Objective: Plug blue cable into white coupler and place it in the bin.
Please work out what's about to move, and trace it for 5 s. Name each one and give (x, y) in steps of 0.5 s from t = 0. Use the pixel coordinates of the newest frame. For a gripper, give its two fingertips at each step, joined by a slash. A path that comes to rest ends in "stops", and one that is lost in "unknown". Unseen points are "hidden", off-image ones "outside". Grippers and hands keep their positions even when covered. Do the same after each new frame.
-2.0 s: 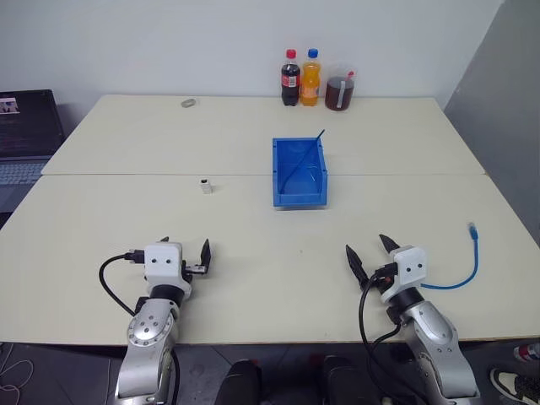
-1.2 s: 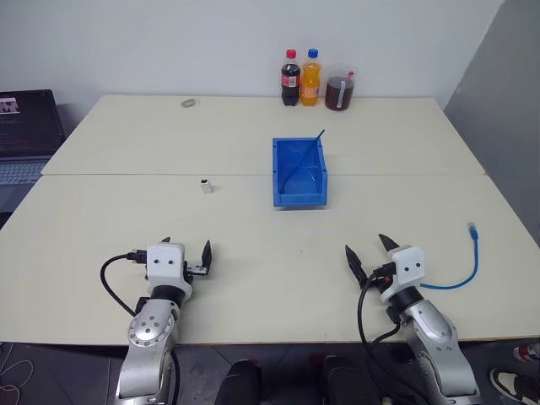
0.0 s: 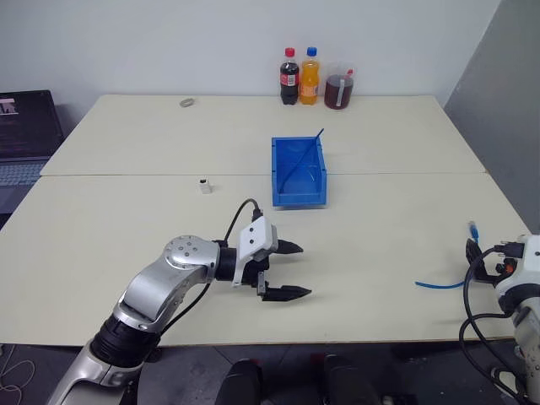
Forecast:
blue ethernet cable: (467, 270) (469, 271) (454, 270) (373, 263) (309, 259) (309, 259) (313, 258) (313, 258) (313, 245) (348, 202) (351, 205)
left gripper: (304, 251)/(312, 291) (308, 254)/(315, 295) (299, 255)/(307, 295) (250, 261)/(262, 296) (208, 266)/(223, 295) (216, 249)/(230, 278) (242, 244)/(256, 273) (252, 248)/(263, 271) (255, 255)/(259, 260) (281, 237)/(286, 242) (283, 238)/(288, 243)
right gripper: (468, 239)/(505, 241) (471, 242)/(492, 240) (453, 244)/(459, 240) (348, 247)/(352, 243) (265, 255)/(266, 246) (288, 291)/(283, 251) (295, 262)/(304, 224) (299, 260)/(310, 223) (302, 266)/(316, 231) (294, 268)/(311, 243) (283, 235)/(301, 224)

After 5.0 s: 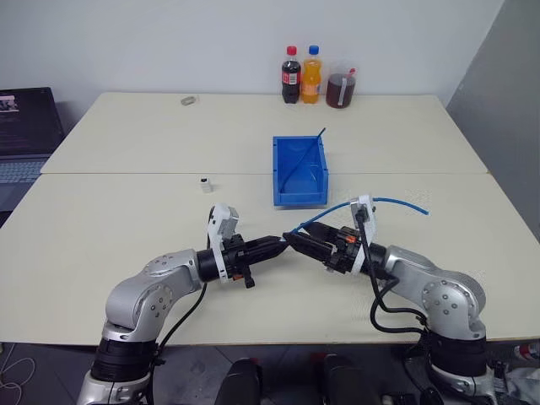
blue ethernet cable: (351, 205) (353, 202) (357, 203) (351, 205) (353, 202) (357, 197) (358, 197) (359, 199) (367, 205) (386, 223) (368, 221)
white coupler: (206, 186) (206, 186) (205, 186) (206, 185) (208, 184) (206, 184) hidden hidden hidden (261, 238) (265, 265)
left gripper: (283, 238)/(288, 243) (282, 239)/(288, 245) (284, 240)/(290, 246) (264, 239)/(278, 252) (208, 229)/(239, 241) (171, 201)/(213, 200) (183, 187)/(223, 186) (192, 186)/(218, 185) (217, 200)/(228, 202) (263, 235)/(270, 246) (267, 262)/(272, 277)
right gripper: (283, 235)/(301, 224) (278, 233)/(287, 228) (285, 232)/(290, 229) (280, 237)/(286, 233) (282, 233)/(287, 229) (285, 228)/(289, 224) (286, 226)/(291, 223) (288, 229)/(293, 225) (294, 237)/(299, 232) (308, 259)/(311, 254) (294, 253)/(297, 246)

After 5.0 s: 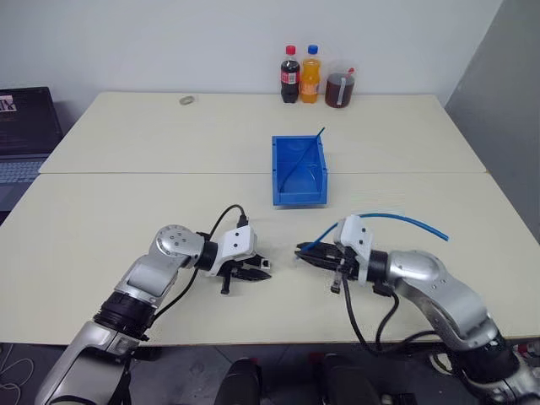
blue ethernet cable: (368, 221) (325, 224) (325, 228) (314, 224) (305, 218) (291, 221) (314, 230) (307, 226) (306, 216) (321, 166) (337, 116)
white coupler: (265, 265) (267, 265) (267, 266) (265, 266) (264, 267) (262, 272) (266, 277) (263, 277) (265, 267) (277, 216) (289, 165)
left gripper: (267, 262)/(272, 277) (269, 262)/(273, 277) (268, 262)/(273, 277) (267, 262)/(273, 277) (267, 263)/(272, 278) (264, 267)/(269, 282) (267, 271)/(273, 286) (265, 271)/(270, 286) (263, 261)/(270, 278) (251, 215)/(267, 237) (240, 169)/(263, 197)
right gripper: (294, 253)/(297, 246) (262, 258)/(262, 250) (266, 262)/(265, 253) (261, 264)/(261, 256) (260, 266)/(260, 258) (254, 269)/(254, 262) (263, 273)/(262, 266) (259, 274)/(258, 266) (259, 263)/(259, 256) (274, 209)/(274, 203) (289, 155)/(289, 150)

